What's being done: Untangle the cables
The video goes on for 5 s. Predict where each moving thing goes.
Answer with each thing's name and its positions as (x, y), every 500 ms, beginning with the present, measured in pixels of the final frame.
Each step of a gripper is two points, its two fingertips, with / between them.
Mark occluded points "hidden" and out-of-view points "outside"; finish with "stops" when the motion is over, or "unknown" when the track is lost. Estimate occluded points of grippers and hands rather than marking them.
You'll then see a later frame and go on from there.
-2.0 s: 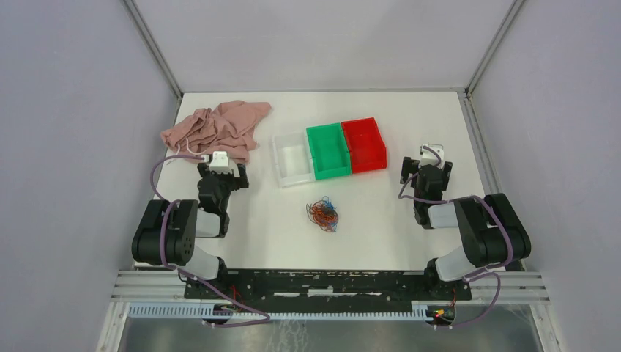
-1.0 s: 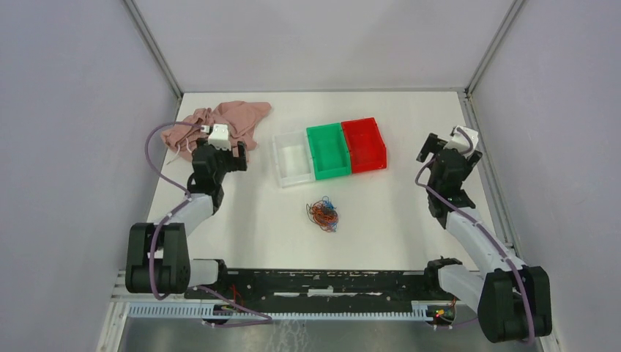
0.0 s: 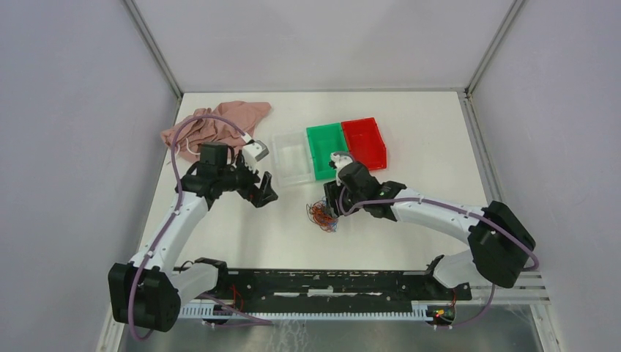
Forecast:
tangled cable bundle: (323, 214) (322, 214) (316, 211) (307, 208) (302, 210) (298, 211) (293, 202) (293, 197) (303, 210) (297, 207) (298, 207)
black cable: (320, 213) (319, 212) (313, 208) (304, 204) (299, 206) (295, 205) (291, 195) (289, 190) (294, 197) (293, 196) (295, 185)
blue cable: (328, 208) (327, 209) (321, 208) (312, 206) (306, 208) (303, 210) (298, 204) (296, 199) (308, 208) stops
robot's left gripper: (261, 181)/(277, 196) (265, 185)/(280, 201) (265, 186)/(280, 204) (276, 188)/(288, 208) (284, 191)/(291, 203) (289, 196)/(289, 196) (280, 181)/(280, 181) (283, 179)/(283, 179) (284, 178)/(284, 178) (289, 178)/(289, 178) (292, 162)/(292, 162)
robot's right gripper: (327, 210)/(340, 205) (324, 204)/(330, 202) (323, 195)/(323, 195) (311, 196)/(311, 196) (300, 199)/(300, 199) (297, 200)/(297, 200) (305, 205)/(305, 205) (301, 189)/(319, 181) (293, 182)/(311, 175) (290, 177)/(308, 172) (294, 187)/(312, 183)

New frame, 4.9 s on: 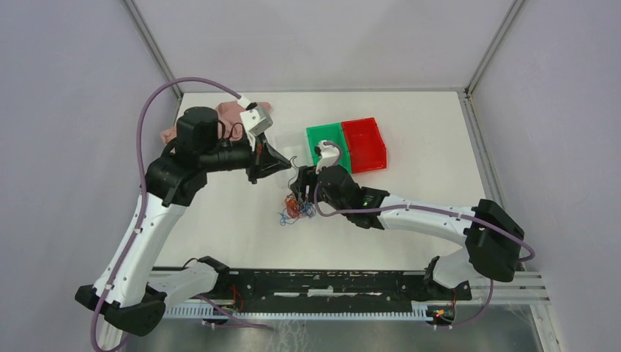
tangled cable bundle: (297, 207) (307, 203) (314, 204) (310, 208) stops
black cable: (294, 187) (301, 173) (301, 159) (296, 154) (290, 137) (272, 146) (292, 140) (295, 157) (300, 148) (304, 128) (304, 123)
robot's left gripper: (292, 164)/(292, 164) (290, 148)/(290, 148) (281, 130)/(281, 130) (276, 116)/(276, 116) (265, 89)/(265, 89) (256, 89)/(256, 89) (280, 109)/(280, 109) (290, 119)/(290, 119) (294, 95)/(294, 95) (292, 65)/(292, 65) (290, 62)/(290, 62)
robot's right gripper: (292, 185)/(310, 180) (307, 199)/(324, 196) (318, 205)/(336, 202) (303, 202)/(322, 190) (287, 185)/(306, 174) (293, 192)/(313, 182) (320, 176)/(344, 170) (347, 168)/(373, 167) (349, 168)/(374, 167) (344, 169)/(368, 167) (297, 176)/(315, 168)

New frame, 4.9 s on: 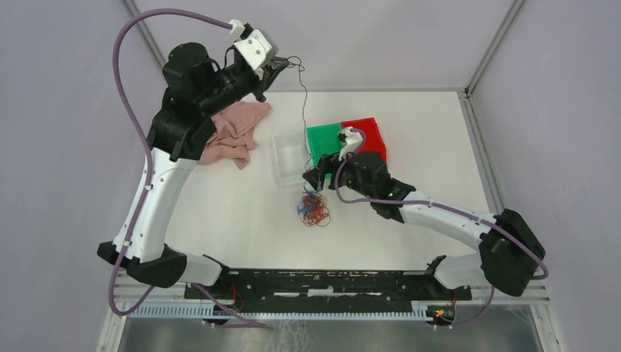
black cable: (305, 124) (301, 109) (258, 61) (297, 112) (289, 122) (299, 132) (302, 133) (291, 129) (292, 137) (297, 144) (295, 147)
robot's left gripper: (289, 61)/(289, 61) (280, 48)/(280, 48) (257, 17)/(257, 17) (280, 59)/(280, 59) (285, 70)/(285, 70) (291, 91)/(291, 91) (288, 86)/(288, 86) (283, 76)/(283, 76) (289, 102)/(289, 102) (290, 92)/(290, 92) (289, 105)/(289, 105)
robot's right gripper: (304, 175)/(323, 167) (292, 197)/(310, 190) (306, 208)/(323, 204) (315, 191)/(338, 187) (330, 179)/(354, 177) (336, 176)/(361, 175) (340, 177)/(364, 176) stops

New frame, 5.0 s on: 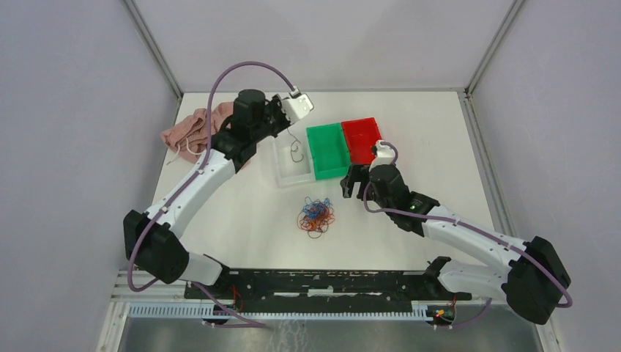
black cable: (295, 147) (295, 159) (297, 163) (297, 164) (298, 164) (298, 163) (294, 150) stops
robot's left gripper: (289, 110)/(289, 110) (294, 143)/(294, 143) (302, 149)/(302, 149) (292, 138)/(306, 156) (266, 128)/(286, 146) (262, 159)/(279, 175) (255, 151)/(274, 166) (263, 142)/(280, 162) (296, 184)/(291, 211) (309, 197)/(294, 214) (312, 198)/(305, 204)
robot's right gripper: (343, 181)/(367, 180) (344, 180)/(369, 180) (349, 178)/(374, 179) (353, 171)/(378, 172) (355, 152)/(381, 153) (343, 156)/(366, 155) (339, 163)/(360, 163) (321, 183)/(339, 178) (337, 190)/(356, 187) (346, 184)/(365, 183) (346, 188)/(363, 188)

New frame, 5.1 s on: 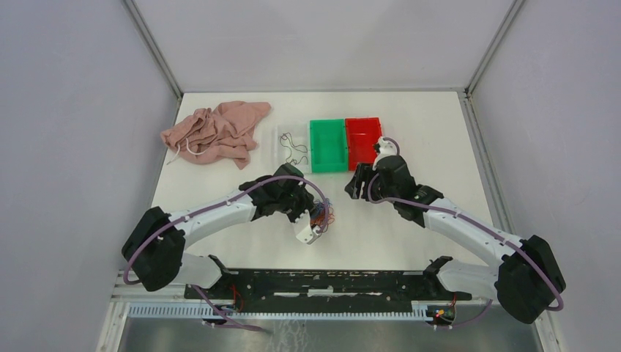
tangled cable bundle: (318, 215) (319, 214) (318, 210) (320, 210) (322, 209) (322, 207) (322, 204) (317, 204) (314, 207) (319, 212) (334, 215)
blue cable: (320, 209) (320, 207) (315, 201) (316, 199) (317, 197) (318, 197) (320, 197) (316, 194) (315, 189) (326, 181) (331, 152)
robot's left gripper: (313, 198)/(308, 202) (315, 193)/(315, 193) (314, 188)/(314, 188) (318, 182)/(318, 182) (315, 183)/(315, 183) (316, 180)/(316, 180) (318, 178)/(318, 178) (321, 176)/(321, 176) (330, 169)/(330, 169) (335, 146)/(335, 146) (333, 113)/(333, 113)
robot's right gripper: (347, 187)/(363, 188) (343, 184)/(360, 185) (328, 181)/(345, 181) (322, 185)/(337, 184) (324, 188)/(337, 186) (321, 188)/(334, 186) (319, 185)/(333, 184) (314, 182)/(328, 182) (304, 182)/(319, 182) (306, 184)/(322, 185) (314, 195)/(330, 196)

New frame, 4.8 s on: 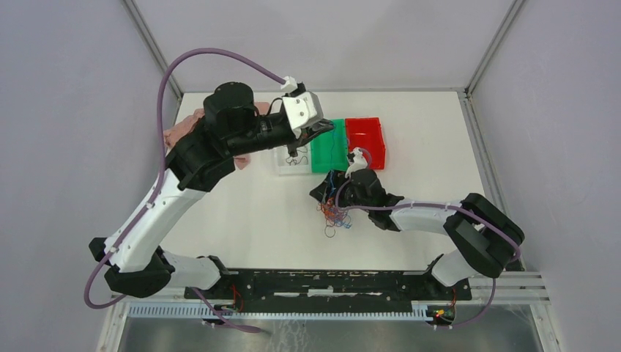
blue cable: (336, 167) (325, 127) (321, 71) (276, 88) (320, 125) (347, 127) (344, 139) (331, 138) (329, 143) (331, 152) (331, 155)
robot's left gripper: (335, 125)/(335, 125) (318, 69)/(318, 69) outside (270, 24)/(270, 24) (318, 87)/(318, 87) (335, 94)/(335, 94) (325, 92)/(325, 92) (323, 97)/(323, 97) (328, 113)/(328, 113) (328, 136)/(328, 136) (327, 130)/(334, 145)
robot's right gripper: (311, 192)/(327, 193) (317, 197)/(334, 198) (319, 199)/(337, 200) (320, 183)/(342, 183) (331, 157)/(356, 158) (351, 156)/(376, 161) (374, 162)/(399, 172) (377, 164)/(402, 174) stops

